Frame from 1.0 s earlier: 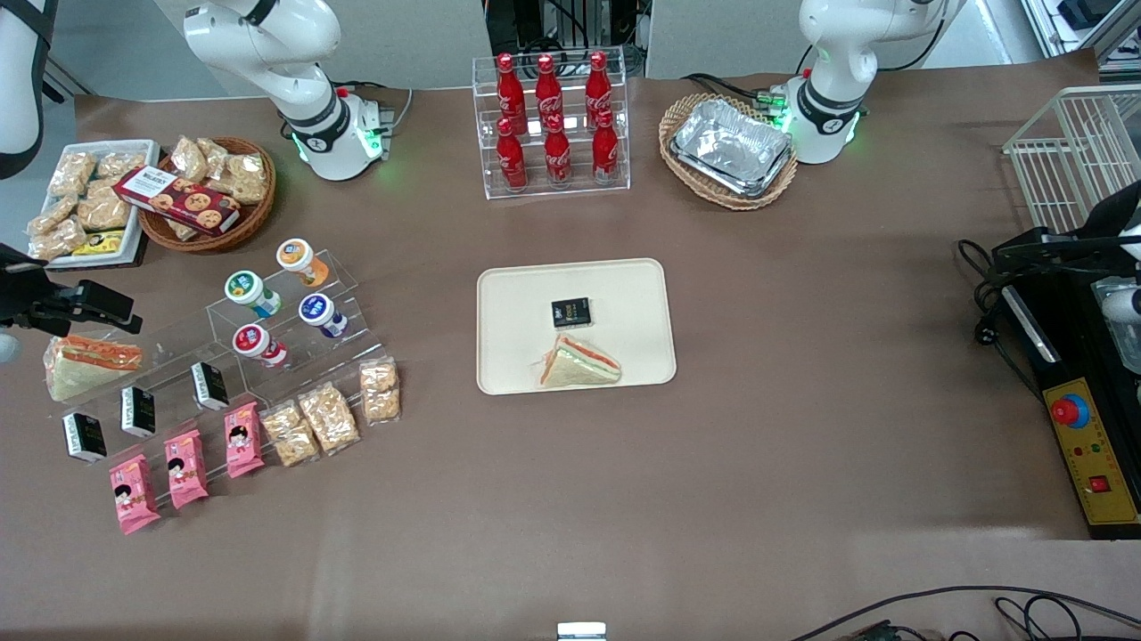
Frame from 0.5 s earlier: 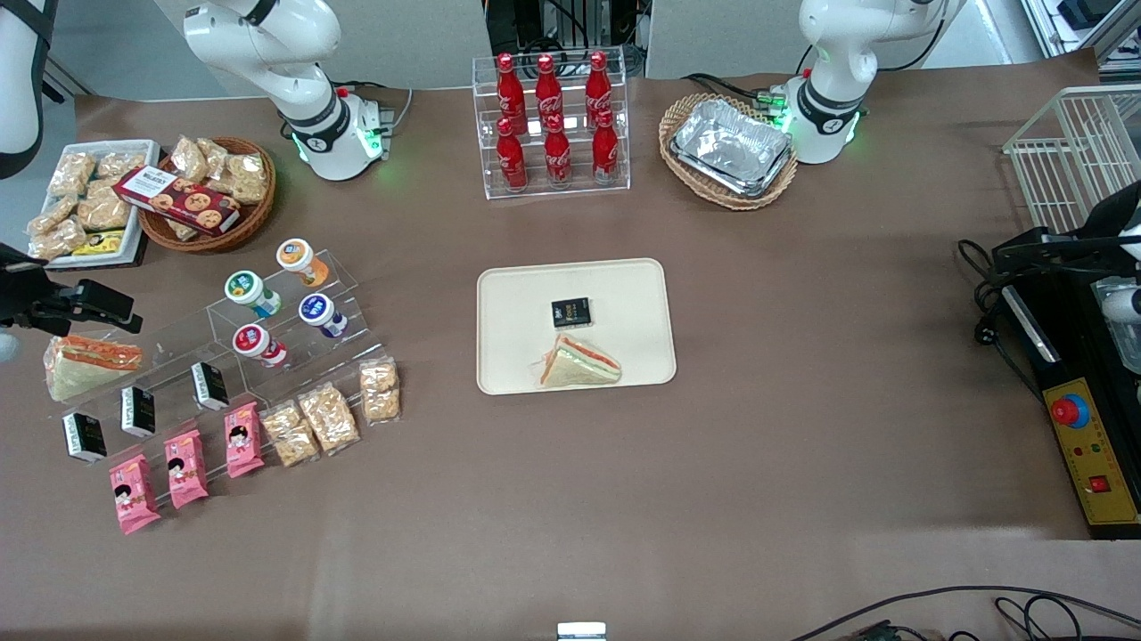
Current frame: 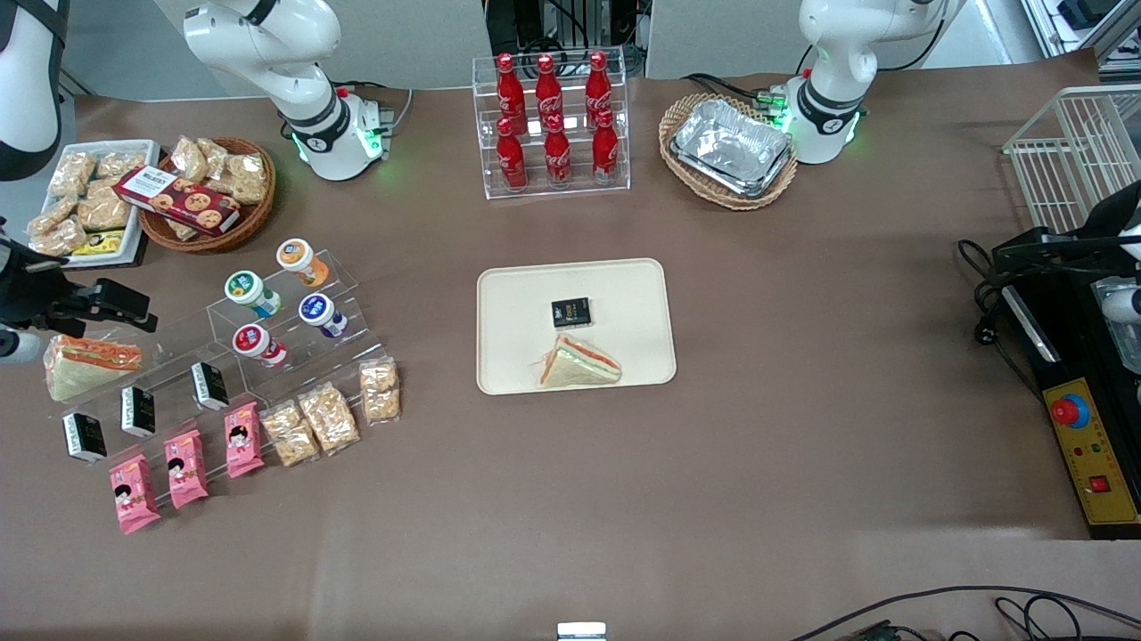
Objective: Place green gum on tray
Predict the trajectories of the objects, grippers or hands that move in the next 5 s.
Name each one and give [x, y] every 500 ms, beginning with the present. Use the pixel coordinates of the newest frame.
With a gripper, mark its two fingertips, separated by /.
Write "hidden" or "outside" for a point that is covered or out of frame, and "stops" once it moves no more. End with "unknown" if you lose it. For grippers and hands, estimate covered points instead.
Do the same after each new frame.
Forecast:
green-lidded gum bottle: [251, 294] [251, 294] [251, 294] [251, 294] [251, 294] [251, 294] [251, 294] [251, 294] [244, 290] [235, 286] [226, 281]
gripper: [89, 331]/[154, 326] [101, 277]/[163, 267] [149, 221]/[208, 208] [186, 244]/[240, 233] [214, 271]/[265, 263] [224, 288]/[271, 282] [225, 296]/[269, 292] [230, 298]/[269, 295] [233, 299]/[268, 297] [236, 299]/[266, 297] [208, 285]/[240, 282]

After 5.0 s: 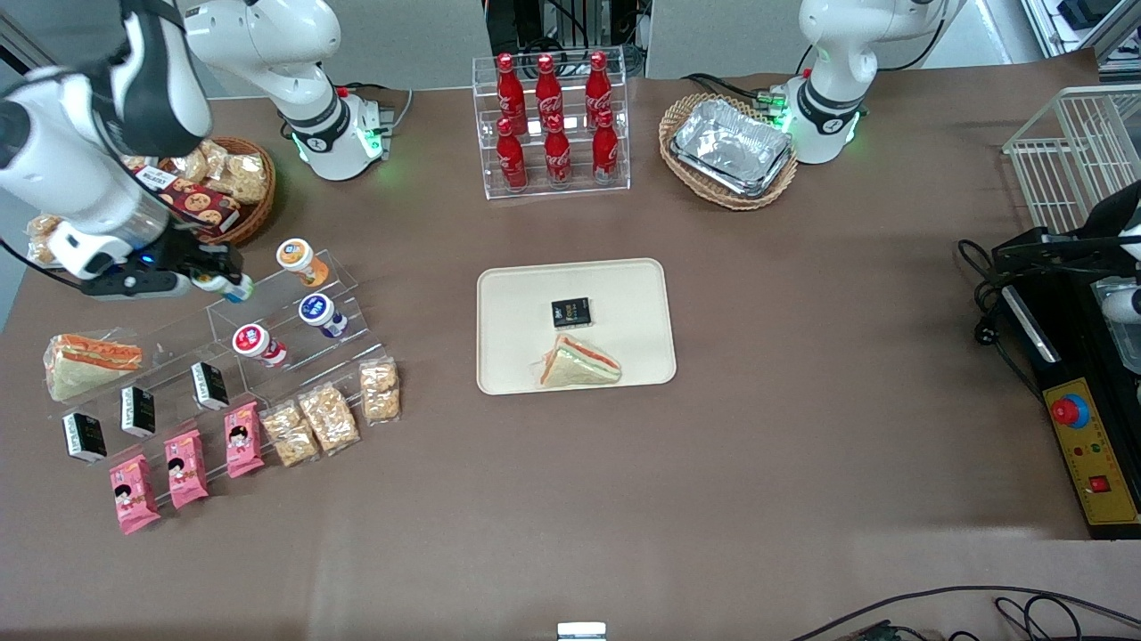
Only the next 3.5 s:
green-lidded gum bottle: [226, 281] [309, 267] [392, 253] [451, 261] [495, 282] [511, 292] stops
gripper: [208, 285]/[240, 282] [227, 250]/[262, 250] [356, 234]/[389, 240] [467, 255]/[496, 262] [496, 286]/[521, 293] [496, 291]/[521, 298] [489, 289]/[530, 300] [439, 299]/[487, 308]

